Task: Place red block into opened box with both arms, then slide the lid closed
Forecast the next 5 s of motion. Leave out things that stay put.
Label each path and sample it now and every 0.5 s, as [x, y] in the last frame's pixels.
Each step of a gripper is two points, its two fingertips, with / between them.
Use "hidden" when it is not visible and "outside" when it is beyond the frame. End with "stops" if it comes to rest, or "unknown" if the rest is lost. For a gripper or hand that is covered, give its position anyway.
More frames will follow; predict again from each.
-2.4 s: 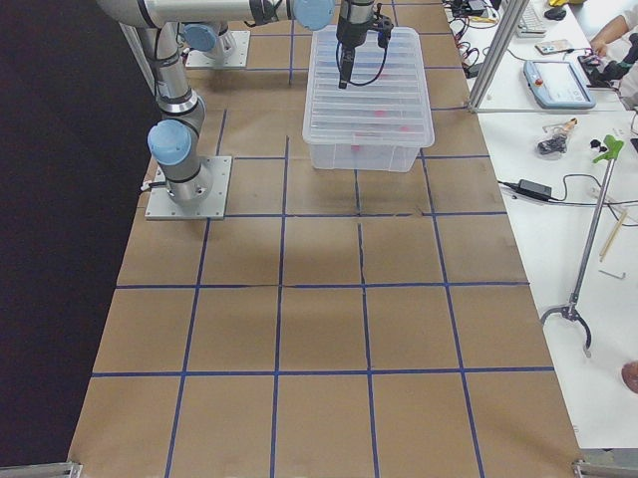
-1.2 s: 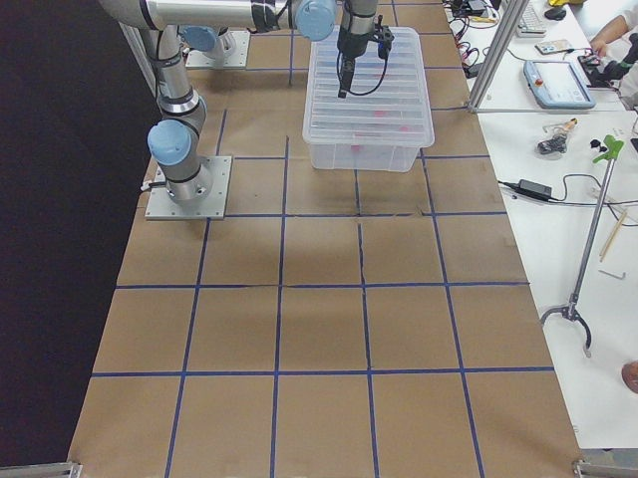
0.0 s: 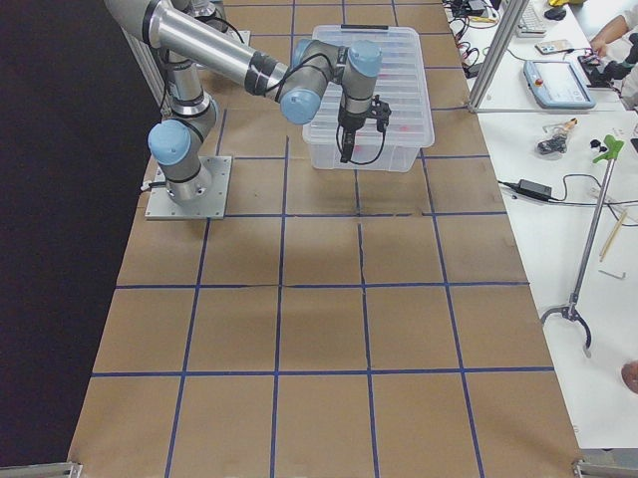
clear plastic lid: [367, 84] [368, 100] [369, 117] [369, 122] stops
robot's left gripper: outside outside outside outside outside [362, 7]/[342, 5] [359, 27]/[339, 24] [359, 36]/[339, 33] [356, 43]/[339, 40] [353, 41]/[346, 40] [356, 20]/[348, 20]
robot's right gripper: [345, 139]/[344, 161] [349, 157]/[351, 179] [347, 178]/[349, 201] [347, 192]/[349, 215] [354, 177]/[357, 198] [357, 113]/[355, 133] [352, 73]/[346, 92] [348, 67]/[343, 86] stops

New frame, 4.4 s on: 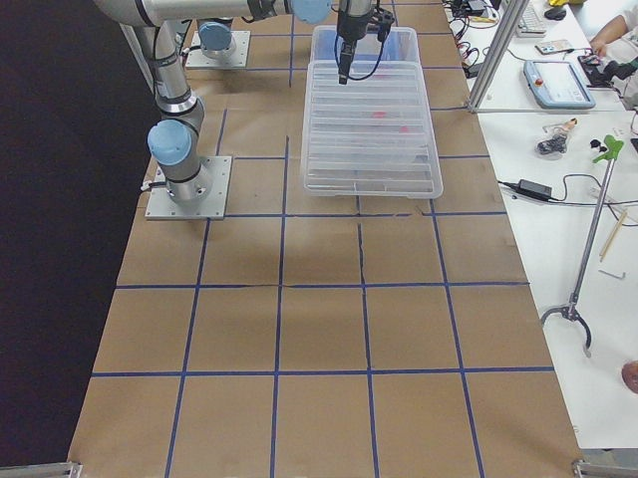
robot's left gripper: [352, 43]/[345, 41] [356, 24]/[348, 23] [356, 8]/[348, 8] [359, 22]/[350, 22] [357, 48]/[348, 48] [357, 70]/[349, 70] [358, 80]/[350, 80] [366, 75]/[346, 75] [365, 50]/[343, 49] [359, 21]/[335, 19] [354, 3]/[331, 3]
robot's right gripper: [348, 64]/[343, 83] [348, 64]/[343, 84] [347, 65]/[342, 84] [347, 66]/[342, 85] [347, 66]/[342, 85] [346, 68]/[341, 87] [345, 68]/[341, 87] [345, 68]/[340, 87] [346, 69]/[341, 88] [350, 87]/[348, 109] [351, 137]/[351, 163]

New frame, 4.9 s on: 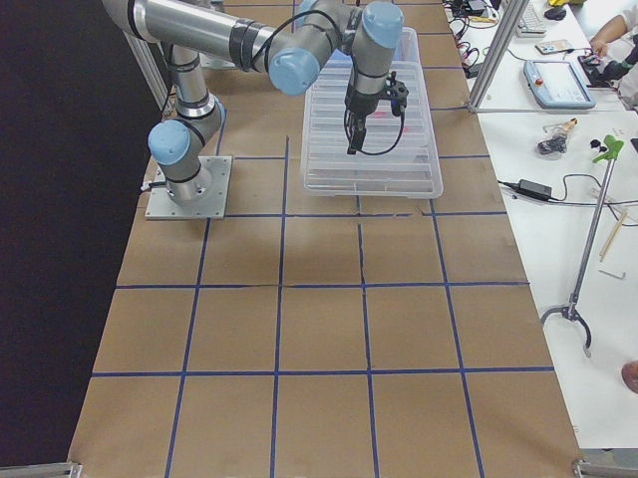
clear plastic lid: [370, 126] [370, 126] [370, 126] [370, 125] [369, 117] [368, 105] [368, 96] [367, 88] stops
robot's left gripper: [355, 5]/[332, 4] outside outside outside stops
robot's right gripper: [351, 129]/[351, 154] [353, 197]/[354, 225] [345, 216]/[345, 243] [348, 201]/[348, 228] [347, 189]/[347, 216] [346, 175]/[347, 201] [347, 157]/[350, 181] [347, 145]/[350, 169] [350, 131]/[352, 154] [352, 94]/[350, 115] [350, 72]/[345, 91]

